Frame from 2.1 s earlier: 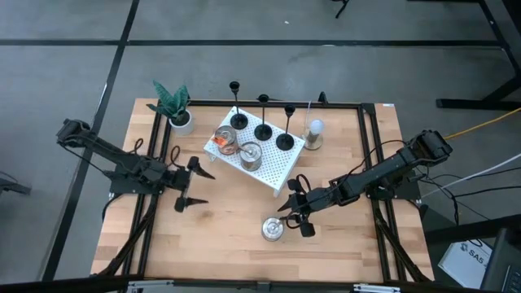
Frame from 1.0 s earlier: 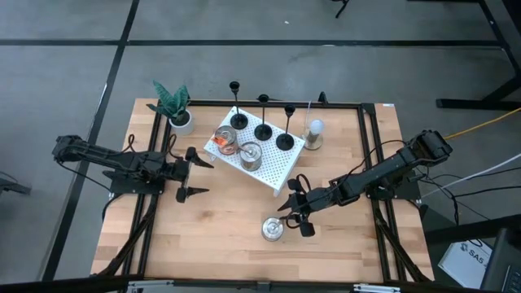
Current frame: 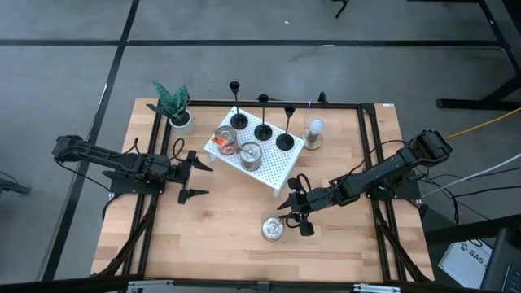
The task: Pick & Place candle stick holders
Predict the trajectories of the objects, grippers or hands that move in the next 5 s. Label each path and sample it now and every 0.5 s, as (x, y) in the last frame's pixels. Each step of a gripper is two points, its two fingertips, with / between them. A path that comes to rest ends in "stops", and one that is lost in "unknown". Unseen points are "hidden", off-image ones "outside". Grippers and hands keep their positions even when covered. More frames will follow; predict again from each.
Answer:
robot's right gripper: (279, 217)/(278, 210) (280, 220)/(278, 213) (282, 222)/(280, 215) (284, 221)/(282, 213) (287, 227)/(280, 207) (287, 230)/(277, 208) (277, 235)/(267, 213) (277, 237)/(267, 215) (275, 238)/(264, 217) (270, 240)/(259, 220) (266, 242)/(256, 221)

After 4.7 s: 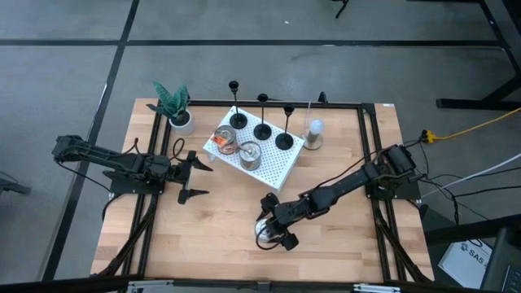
glass jar with silver lid and spoon: (266, 230) (266, 230) (266, 232) (267, 231) (270, 226) (273, 212) (269, 188) (273, 172) (273, 168) stops
robot's right gripper: (268, 241)/(257, 221) (266, 242)/(257, 224) (267, 243)/(257, 225) (268, 242)/(258, 224) (272, 240)/(262, 219) (273, 225)/(265, 202) (266, 202)/(262, 179) (267, 183)/(267, 161) (268, 177)/(269, 156) stops

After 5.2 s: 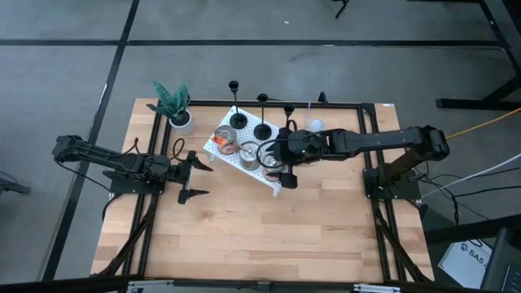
robot's right gripper: (266, 175)/(266, 152) (270, 188)/(265, 162) (292, 208)/(288, 182) (308, 215)/(303, 191) (321, 217)/(312, 194) (324, 204)/(316, 182) (322, 201)/(315, 179) (321, 195)/(316, 173) (323, 186)/(321, 165) stops

